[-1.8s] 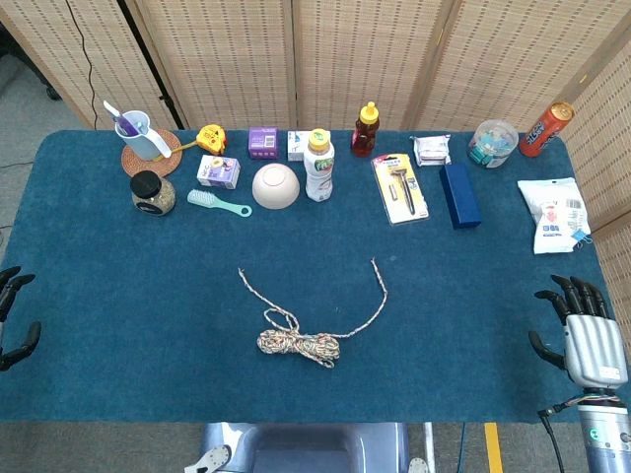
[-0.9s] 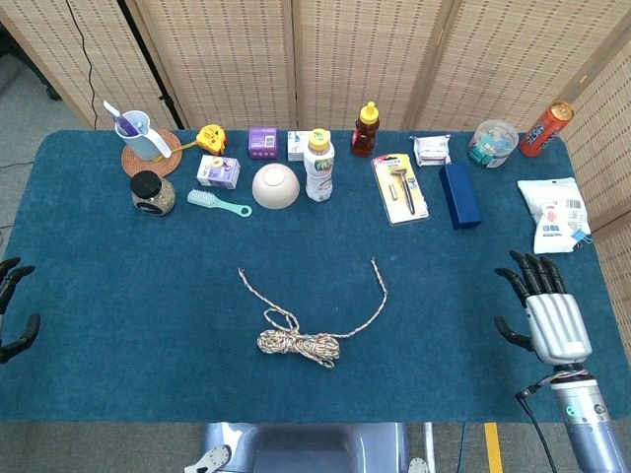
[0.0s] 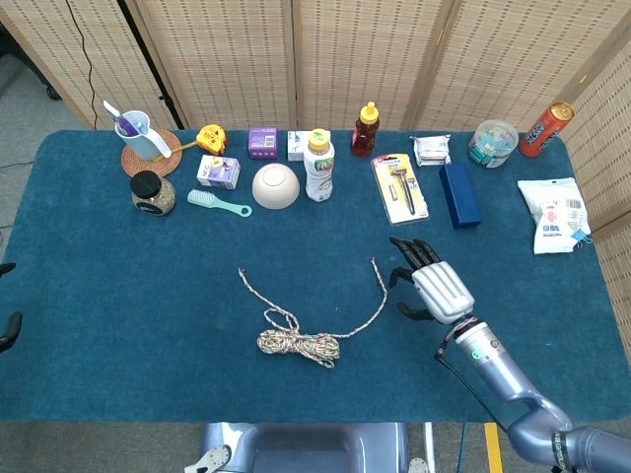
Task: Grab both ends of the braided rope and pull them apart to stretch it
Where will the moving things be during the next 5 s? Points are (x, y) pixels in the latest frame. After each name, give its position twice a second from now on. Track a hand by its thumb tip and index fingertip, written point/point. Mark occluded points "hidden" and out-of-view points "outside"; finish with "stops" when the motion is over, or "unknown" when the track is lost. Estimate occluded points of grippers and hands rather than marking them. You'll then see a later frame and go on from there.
left robot hand: (18, 313)/(15, 265) (12, 312)/(9, 263) (8, 311)/(5, 262) (7, 312)/(3, 263) (5, 313)/(1, 264) (3, 313)/(0, 264) (1, 313)/(0, 264) (0, 315)/(0, 266) outside (0, 315)/(0, 266) (2, 313)/(0, 264)
right robot hand: (398, 305)/(390, 286) (378, 312)/(369, 296) (367, 317)/(359, 304) (369, 318)/(364, 309) (369, 317)/(365, 311) (370, 317)/(367, 312) stops

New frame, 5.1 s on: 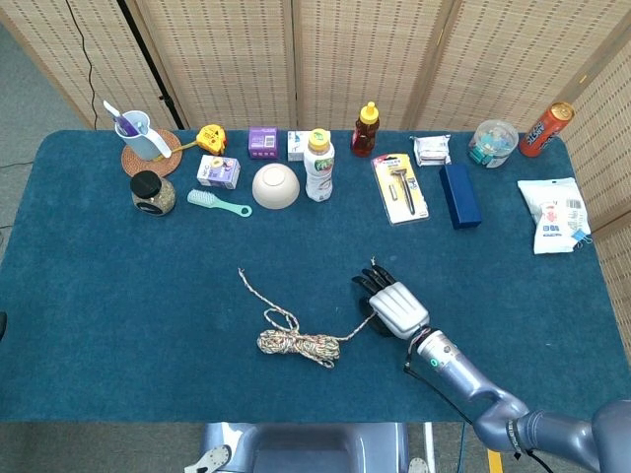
left robot hand: (3, 312)/(0, 264) (40, 306)/(48, 267) (128, 294)/(138, 272) (193, 286)/(204, 276) (223, 287)/(232, 278) (241, 291)/(249, 285) (250, 293)/(254, 288) (256, 294)/(259, 290) stops
right robot hand: (369, 320)/(367, 316) (375, 315)/(373, 310) (380, 316)/(378, 311) (384, 316)/(381, 311) (386, 316)/(384, 311) (390, 314)/(388, 309) (393, 314)/(391, 309) stops

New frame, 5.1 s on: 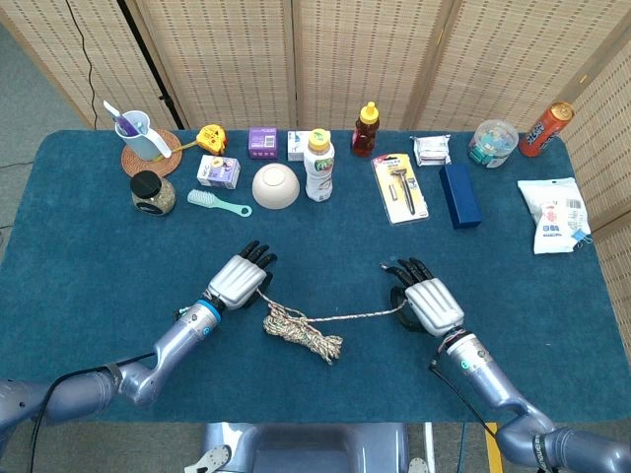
braided rope bundle: (311, 324) (311, 323) (311, 320) (316, 309) (334, 288) (344, 277) (341, 269) (336, 269) (334, 276) stops
left robot hand: (259, 294)/(261, 291) (259, 294)/(261, 291) (249, 284)/(251, 280) (221, 264)/(224, 260) (182, 244)/(184, 239) (152, 234)/(154, 229) (136, 230)/(138, 225) (160, 240)/(164, 227) (184, 266)/(199, 213) (140, 281)/(150, 214) (50, 318)/(40, 250)
right robot hand: (397, 312)/(395, 307) (397, 312)/(395, 307) (400, 307)/(398, 303) (420, 294)/(418, 289) (455, 280)/(453, 275) (484, 273)/(483, 267) (497, 272)/(497, 265) (465, 285)/(463, 270) (451, 298)/(445, 242) (476, 300)/(478, 230) (523, 316)/(532, 256)

